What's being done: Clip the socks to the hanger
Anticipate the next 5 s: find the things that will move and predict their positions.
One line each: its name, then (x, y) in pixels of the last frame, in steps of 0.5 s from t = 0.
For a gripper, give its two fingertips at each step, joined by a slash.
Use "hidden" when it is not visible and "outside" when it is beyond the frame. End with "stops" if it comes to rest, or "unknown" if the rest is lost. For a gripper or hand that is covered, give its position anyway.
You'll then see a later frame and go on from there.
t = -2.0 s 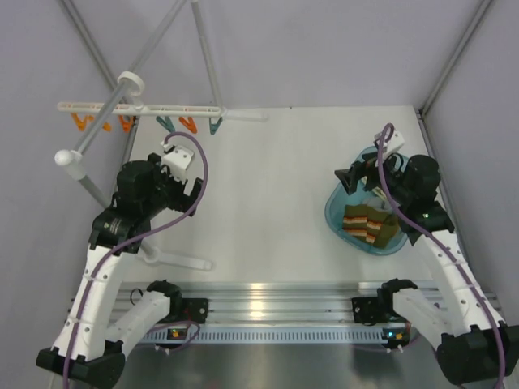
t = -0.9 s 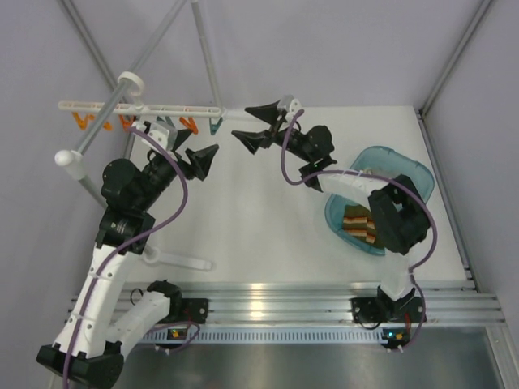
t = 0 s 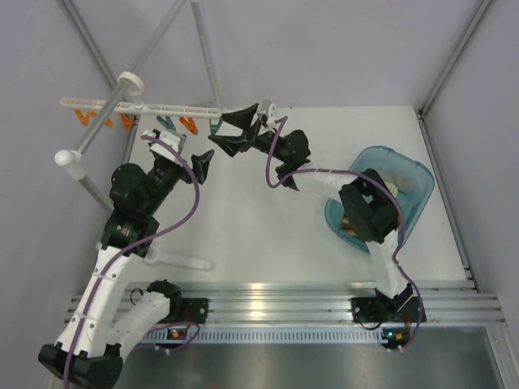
robot's left gripper: (186, 136)/(212, 150) (189, 133)/(216, 146) (189, 127)/(217, 138) (198, 122)/(224, 132) (202, 117)/(226, 125) (206, 114)/(225, 120) (214, 115)/(215, 115) stops
robot's right gripper: (208, 136)/(215, 116) (203, 134)/(208, 120) (206, 129)/(208, 125) (206, 129)/(208, 125) (206, 131)/(208, 127) (206, 129)/(208, 125) (205, 139)/(212, 125) (253, 144)/(266, 120) (348, 167)/(362, 154) (355, 214)/(366, 211) (377, 213)/(388, 213)

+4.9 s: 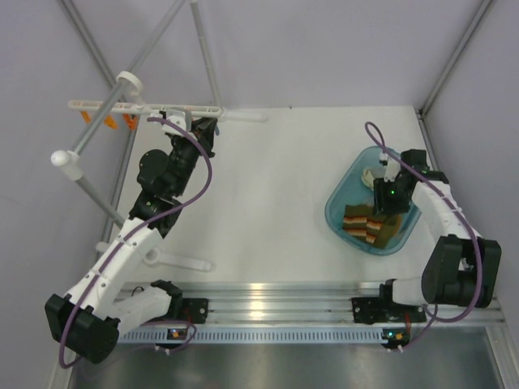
olive striped sock: (379, 226) (379, 226) (379, 226) (379, 224) (383, 210) (378, 218) (379, 218) (379, 216) (379, 216) (378, 212) (385, 183)
robot's right gripper: (374, 214)/(385, 213) (376, 216)/(386, 217) (379, 216)/(389, 218) (381, 211)/(382, 211) (396, 177)/(397, 177) (349, 207)/(357, 203) (360, 198)/(374, 193) (385, 198)/(397, 199) (382, 202)/(393, 207) (376, 195)/(377, 195) (390, 148)/(391, 147)

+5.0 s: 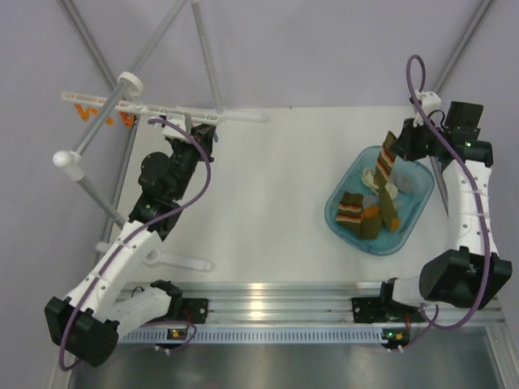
white clip hanger: (142, 111) (143, 111) (147, 111) (150, 112) stops
olive striped sock: (386, 181) (360, 119) (287, 152) (252, 161) (242, 175) (239, 172) stops
robot's right gripper: (390, 148)/(391, 148) (376, 97)/(377, 96) (291, 128)/(291, 128) (253, 143)/(254, 142) (239, 152)/(239, 151) (237, 147)/(237, 146) stops

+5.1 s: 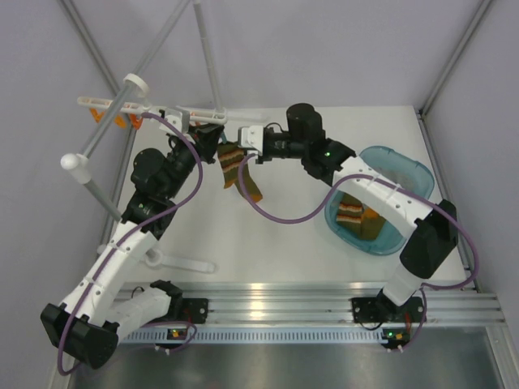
olive striped sock: (237, 170) (237, 167) (249, 158) (243, 157) (238, 157) (240, 159) (239, 158) (239, 159) (247, 154) (229, 160) (232, 165)
robot's left gripper: (219, 124)/(221, 125) (219, 124)/(221, 125) (218, 124)/(221, 126) (213, 127)/(226, 132) (183, 140)/(201, 145) (184, 133)/(205, 134) (180, 124)/(203, 123) (190, 118)/(203, 118) (196, 118)/(196, 118) stops
robot's right gripper: (233, 145)/(233, 144) (233, 141)/(233, 140) (238, 134)/(239, 133) (237, 130)/(237, 129) (234, 130)/(234, 129) (234, 130)/(234, 129) (234, 130)/(234, 129) (234, 130)/(234, 129) (241, 123)/(242, 122) (239, 129)/(240, 122) (208, 147)/(209, 140)

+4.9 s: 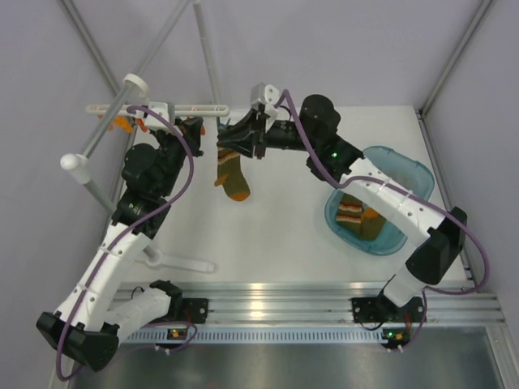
olive striped sock: (231, 165) (233, 165) (233, 144) (232, 163) (235, 153) (234, 158) (232, 157) (231, 156) stops
robot's left gripper: (200, 118)/(200, 118) (200, 119)/(201, 119) (201, 119)/(201, 119) (198, 120)/(207, 121) (183, 125)/(202, 125) (187, 120)/(206, 118) (193, 115)/(197, 114) stops
robot's right gripper: (216, 142)/(217, 137) (204, 136)/(209, 126) (200, 134)/(206, 121) (199, 131)/(201, 127) (201, 129)/(203, 125) (201, 130)/(202, 126) (201, 130)/(202, 126) (210, 153)/(215, 141) (294, 154)/(306, 138) (343, 191)/(355, 192) (350, 201)/(358, 203)

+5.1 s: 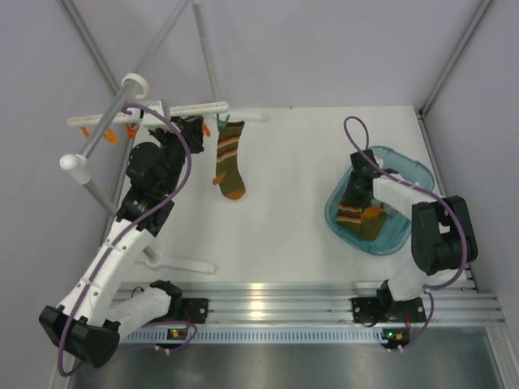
white clip hanger: (148, 118) (148, 118) (148, 118) (148, 118) (149, 118) (149, 118) (151, 118) (151, 118) (150, 115) (140, 110) (119, 104)
olive striped sock: (230, 161) (230, 157) (230, 161) (230, 158) (231, 160) (233, 162) (233, 160) (233, 159) (233, 159) (228, 163) (215, 173)
olive striped sock: (360, 217) (360, 216) (358, 173) (305, 174) (238, 193) (223, 172) (221, 170) (222, 165) (223, 162) (217, 166) (196, 175)
robot's left gripper: (196, 117)/(200, 116) (196, 117)/(200, 117) (196, 117)/(200, 117) (197, 117)/(201, 117) (197, 117)/(202, 117) (197, 117)/(202, 117) (197, 118)/(202, 118) (198, 117)/(202, 117) (192, 118)/(208, 118) (185, 136)/(215, 140) (195, 180)/(222, 198)
robot's right gripper: (349, 202)/(357, 205) (351, 201)/(352, 201) (358, 152)/(358, 151) (303, 151)/(304, 151) (233, 171)/(233, 170) (212, 150)/(213, 150) (213, 149)/(213, 148) (213, 137)/(213, 136) (212, 137)/(213, 137) (222, 124)/(222, 124) (232, 139)/(236, 135)

